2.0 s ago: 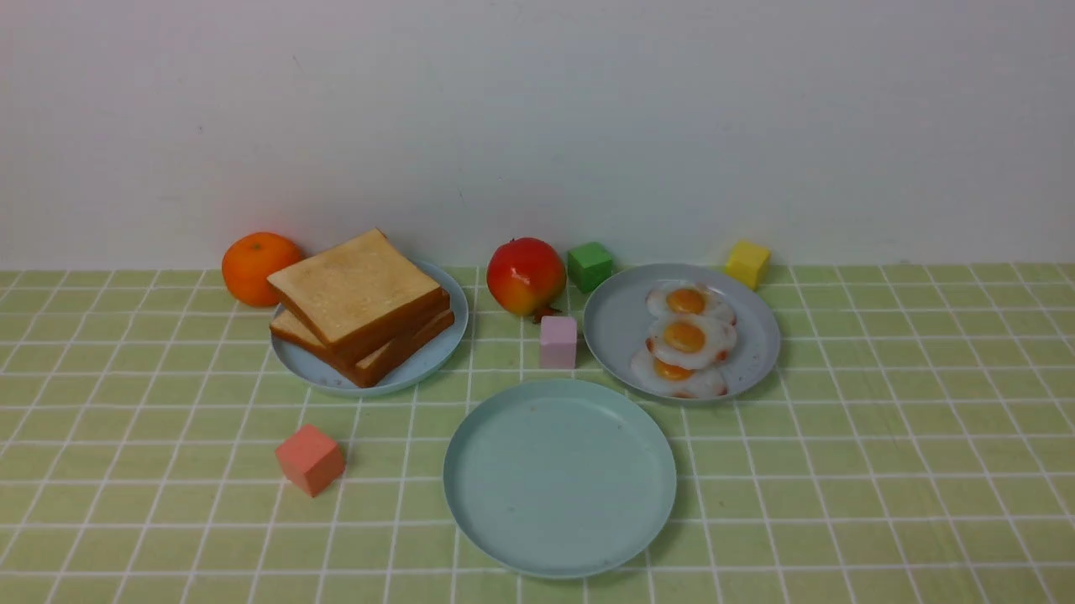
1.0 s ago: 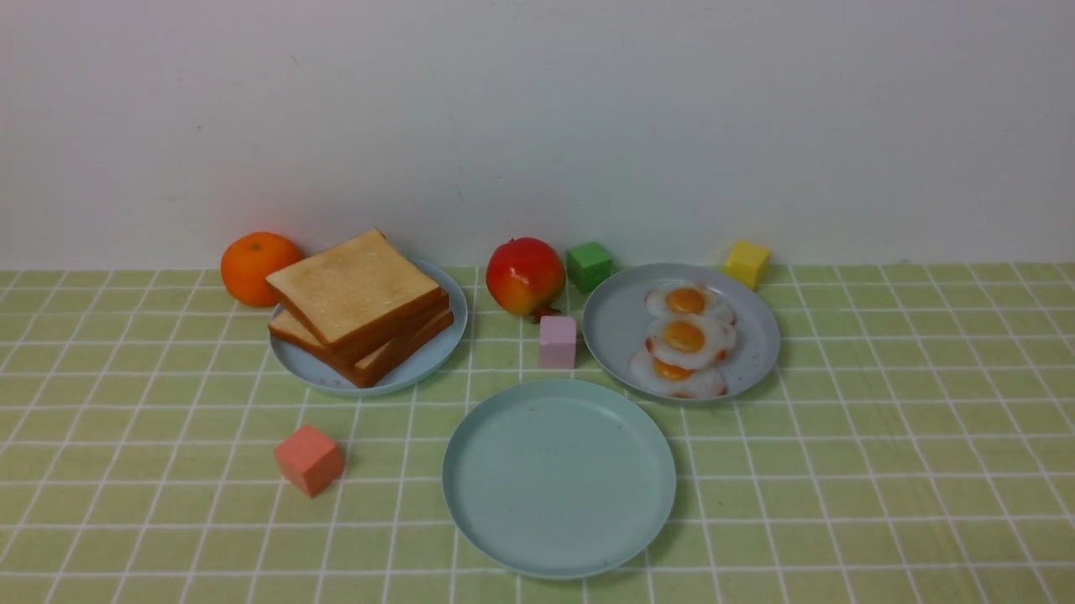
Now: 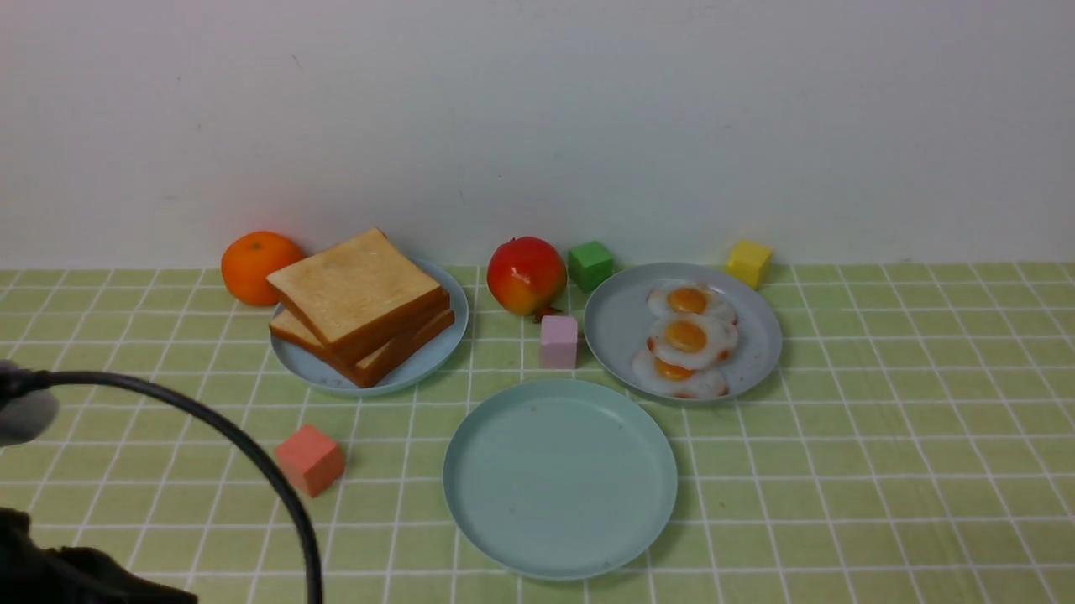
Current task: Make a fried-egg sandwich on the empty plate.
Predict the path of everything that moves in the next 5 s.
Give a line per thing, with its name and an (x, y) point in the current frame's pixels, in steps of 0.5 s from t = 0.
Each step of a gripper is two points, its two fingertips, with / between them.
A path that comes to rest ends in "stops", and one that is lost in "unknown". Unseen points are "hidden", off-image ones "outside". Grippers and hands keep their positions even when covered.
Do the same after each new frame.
toast slice: (356, 292) (356, 292) (356, 292) (356, 292) (356, 292) (355, 291) (396, 298) (485, 338) (541, 412) (564, 451) (566, 468)
robot's left gripper: outside (333, 564)/(333, 564) (381, 341)/(382, 341) (356, 280)/(389, 302) (363, 301)/(395, 329) (373, 315)/(385, 326) (375, 299)/(381, 305) (565, 411)/(571, 417) (587, 454)/(591, 460) (584, 447)/(624, 493) (549, 263)/(549, 263)
robot's right gripper: outside outside (1057, 477)/(1059, 476) (1047, 490)/(1050, 487) (1046, 462)/(1050, 459) (1043, 479)/(1050, 474) (1039, 481)/(1047, 475) (1065, 497)/(1073, 488) outside outside (865, 392)/(902, 398)

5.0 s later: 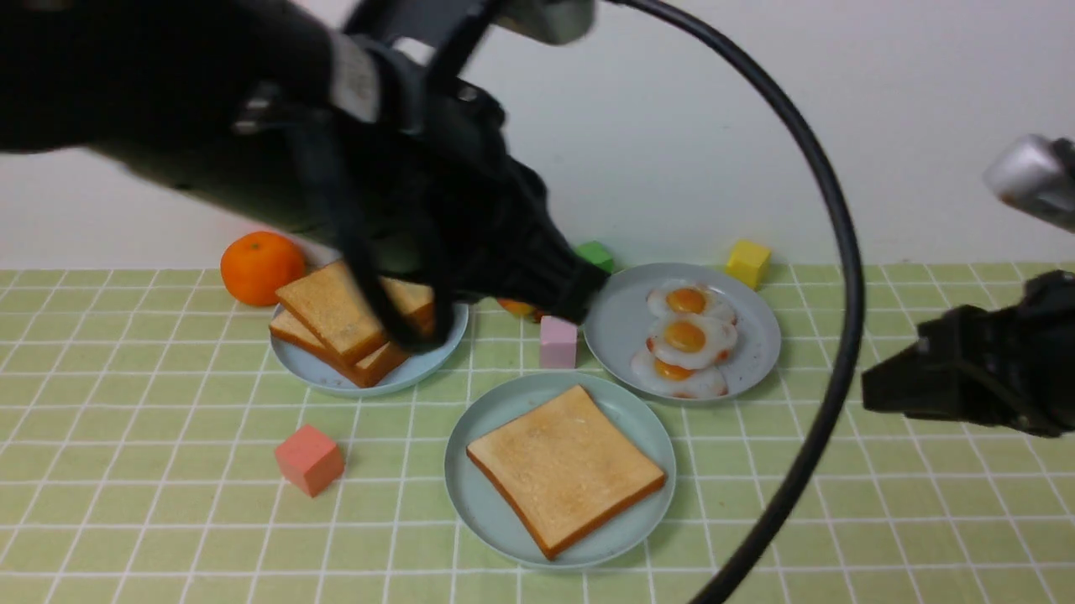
fried egg: (689, 339) (689, 339) (689, 339) (689, 339) (687, 339) (682, 341) (663, 355) (578, 420) (548, 450) (552, 461) (554, 468)
robot's left gripper: (549, 263)/(549, 263) (272, 409)/(272, 409) (265, 412)/(265, 412) (265, 408)/(265, 408) (265, 409)/(265, 409) (272, 416)/(272, 416) (271, 434)/(271, 434) (261, 445)/(262, 446) (255, 455)/(258, 457) (264, 469)/(267, 472) (400, 486)/(400, 486)
robot's right gripper: (865, 392)/(902, 398) (748, 334)/(784, 350) (716, 317)/(753, 337) (707, 327)/(742, 347) (698, 328)/(732, 349) (706, 333)/(722, 343) (712, 306)/(721, 311) (640, 317)/(649, 321) (579, 414)/(589, 417) (600, 420)/(636, 433) (840, 323)/(843, 323)

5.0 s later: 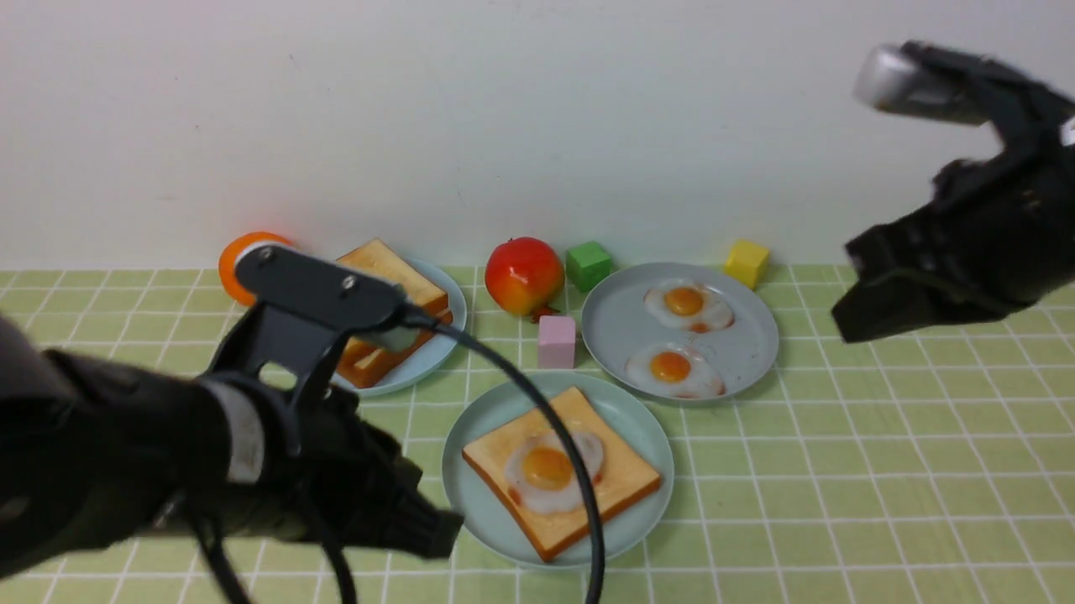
robot's left gripper: (400, 486)/(400, 486) (355, 315)/(356, 315) (369, 291)/(403, 317) (376, 315)/(403, 338) (380, 319)/(396, 334) (381, 317)/(401, 334) (379, 310)/(408, 331) (381, 315)/(398, 329) (379, 316)/(401, 334) (386, 323)/(392, 329) (381, 301)/(385, 305)
robot's right gripper: (840, 323)/(843, 323) (1050, 402)/(1051, 401) (1051, 436)/(1053, 435) (1033, 439)/(1036, 438) (1031, 439)/(1035, 437) (1029, 445)/(1034, 442) stops

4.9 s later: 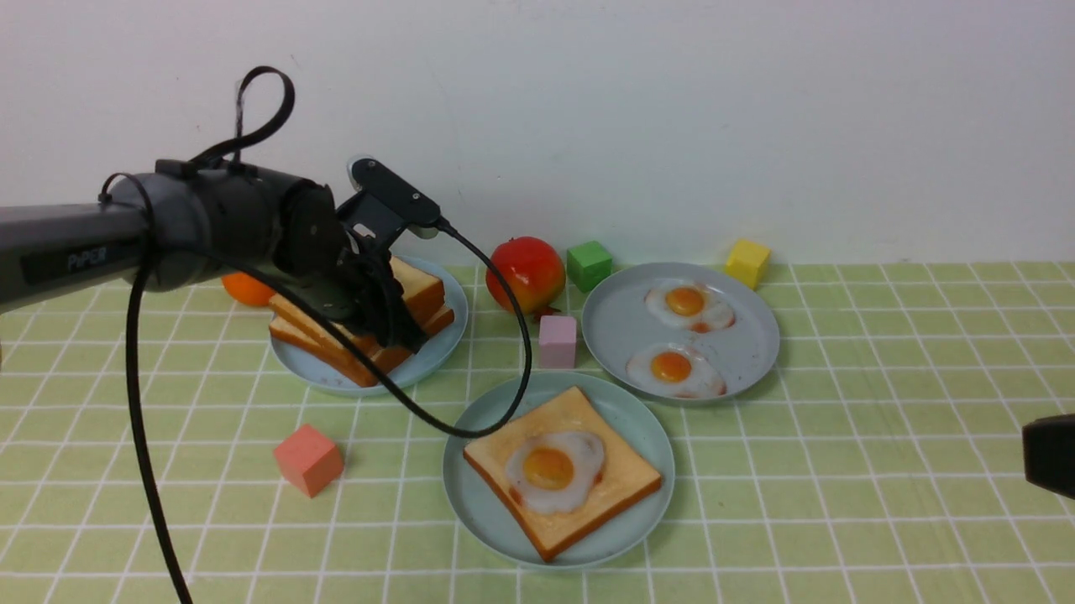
toast slice: (358, 297) (443, 315) (546, 414) (561, 457) stops
robot's left gripper: (383, 311)/(388, 315) (436, 299)/(440, 302) (594, 447)/(598, 452) (591, 474)/(594, 478) (582, 470)/(601, 496) (630, 375)/(659, 397) (339, 413)/(339, 413) (217, 549)/(217, 549) (228, 573)/(228, 573) stops
robot's right gripper: (1026, 451)/(1036, 446) (1067, 461)/outside outside outside outside outside outside outside outside outside outside

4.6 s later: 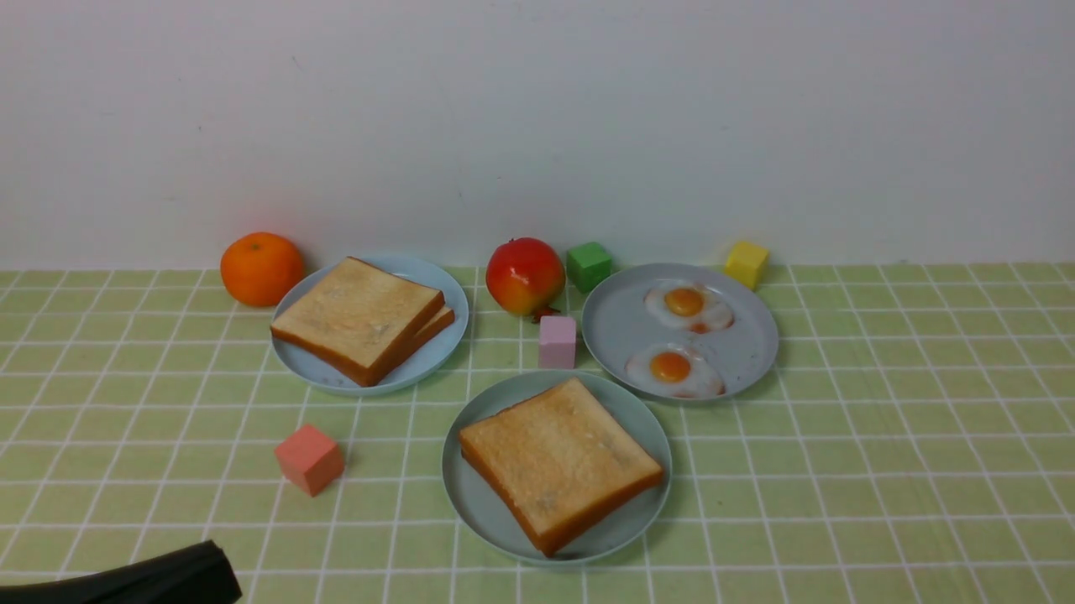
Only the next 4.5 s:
robot's left gripper: (229, 574)/(229, 575) (228, 573)/(231, 576) (229, 574)/(232, 577) (229, 573)/(233, 580) (45, 492)/(51, 495) outside outside stops

